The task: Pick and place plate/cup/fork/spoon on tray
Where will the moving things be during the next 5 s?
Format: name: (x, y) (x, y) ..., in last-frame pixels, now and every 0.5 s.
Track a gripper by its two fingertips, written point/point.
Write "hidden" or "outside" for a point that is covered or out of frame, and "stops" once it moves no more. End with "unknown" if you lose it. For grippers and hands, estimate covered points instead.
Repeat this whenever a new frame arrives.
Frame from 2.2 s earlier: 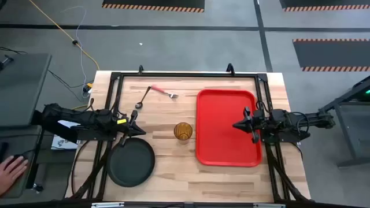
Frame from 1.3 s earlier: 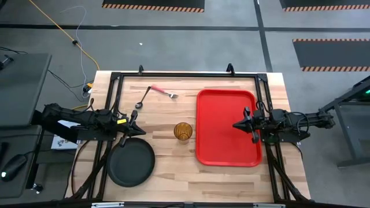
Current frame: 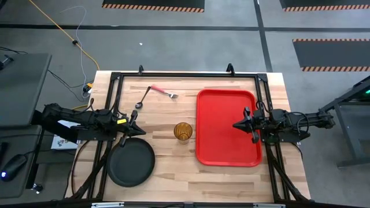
dark metal spoon: (143, 98) (143, 98) (143, 98) (143, 98) (143, 98) (143, 98) (143, 99) (163, 98) (189, 96) (215, 95) (221, 104)
robot's left gripper: (146, 134)/(146, 134) (141, 109)/(141, 110) (148, 84)/(151, 87) (140, 93)/(148, 94) (140, 95)/(147, 97) (138, 99)/(145, 101) (144, 100)/(144, 100) (143, 91)/(143, 91) (185, 78)/(185, 78) (219, 94)/(219, 94) (222, 104)/(222, 104)

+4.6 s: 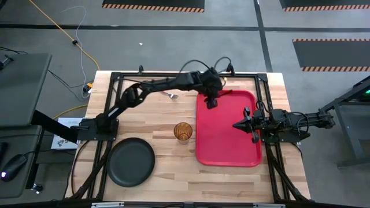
dark metal spoon: (220, 95) (221, 104) stops
robot's left gripper: (219, 97)/(219, 97) (221, 104)/(221, 104) (222, 102)/(222, 102) (222, 98)/(222, 102) (217, 77)/(219, 83) (210, 75)/(211, 81) (179, 74)/(181, 77) (161, 75)/(163, 80) (151, 77)/(153, 83) stops
robot's right gripper: (234, 126)/(234, 126) (234, 126)/(234, 126) (234, 126)/(234, 126) (234, 126)/(234, 126) (234, 126)/(234, 126) (234, 126)/(234, 126) (236, 117)/(236, 117) (237, 102)/(237, 102) (200, 112)/(200, 111) (183, 129)/(189, 124) (187, 128)/(192, 122)

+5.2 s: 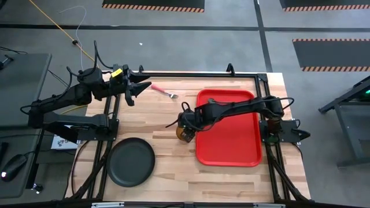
amber glass cup: (184, 132) (187, 133) (199, 139) (216, 149) stops
robot's left gripper: (150, 77)/(151, 82) (150, 76)/(151, 81) (149, 75)/(151, 80) (149, 74)/(151, 80) (149, 74)/(151, 80) (149, 75)/(151, 80) (150, 75)/(151, 81) (149, 75)/(151, 80) (150, 75)/(151, 80) (167, 82)/(170, 86) (172, 95)/(176, 98)
robot's right gripper: (189, 132)/(195, 126) (192, 131)/(193, 129) (213, 133)/(213, 132) (217, 141)/(217, 141) (217, 144)/(217, 144) (217, 144)/(217, 144) (216, 145)/(217, 144) (214, 146)/(217, 142) (226, 140)/(230, 132) (231, 135)/(237, 132) (226, 132)/(231, 128)

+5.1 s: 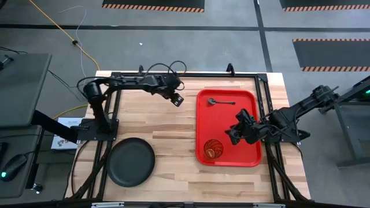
robot's left gripper: (173, 96)/(178, 99) (174, 93)/(178, 97) (174, 96)/(177, 100) (172, 91)/(175, 96) (175, 91)/(175, 92) (177, 84)/(177, 84) (175, 87)/(180, 91) (171, 85)/(175, 91) (172, 88)/(175, 95) (171, 90)/(174, 96) (172, 92)/(172, 93)
robot's right gripper: (226, 132)/(230, 128) (223, 129)/(228, 126) (222, 129)/(227, 126) (222, 129)/(227, 126) (222, 129)/(226, 126) (222, 129)/(226, 126) (221, 129)/(226, 126) stops

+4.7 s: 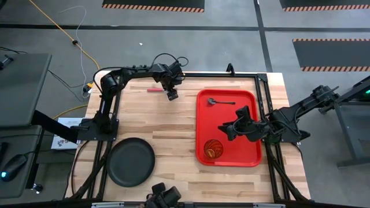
pink-handled fork: (161, 90) (162, 87) (162, 87) (181, 82) (190, 85) (195, 91) (198, 94) (202, 92) (215, 92) (228, 98) hidden
robot's left gripper: (171, 90)/(174, 96) (173, 90)/(173, 90) (174, 88)/(174, 88) (188, 81)/(188, 81) (197, 83)/(197, 83) (197, 89)/(197, 89) (197, 90)/(197, 90) (197, 89)/(197, 89) (196, 87)/(194, 91) (179, 81)/(176, 87) (180, 85)/(178, 91)
robot's right gripper: (219, 127)/(223, 125) (219, 127)/(223, 125) (219, 127)/(223, 125) (218, 125)/(222, 123) (212, 114)/(214, 110) (201, 106)/(204, 101) (197, 106)/(199, 99) (200, 104)/(201, 103) (223, 101)/(223, 101) (235, 108)/(235, 108) (226, 102)/(226, 102)

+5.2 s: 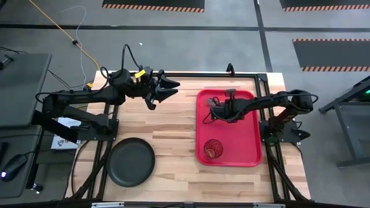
robot's right gripper: (229, 102)/(229, 102) (235, 107)/(235, 107) (232, 108)/(232, 108) (233, 105)/(233, 105) (232, 104)/(232, 104) (233, 106)/(233, 105) (232, 108)/(233, 105) (233, 111)/(233, 106) (233, 113)/(233, 106) (233, 114)/(234, 107) (230, 115)/(231, 108)

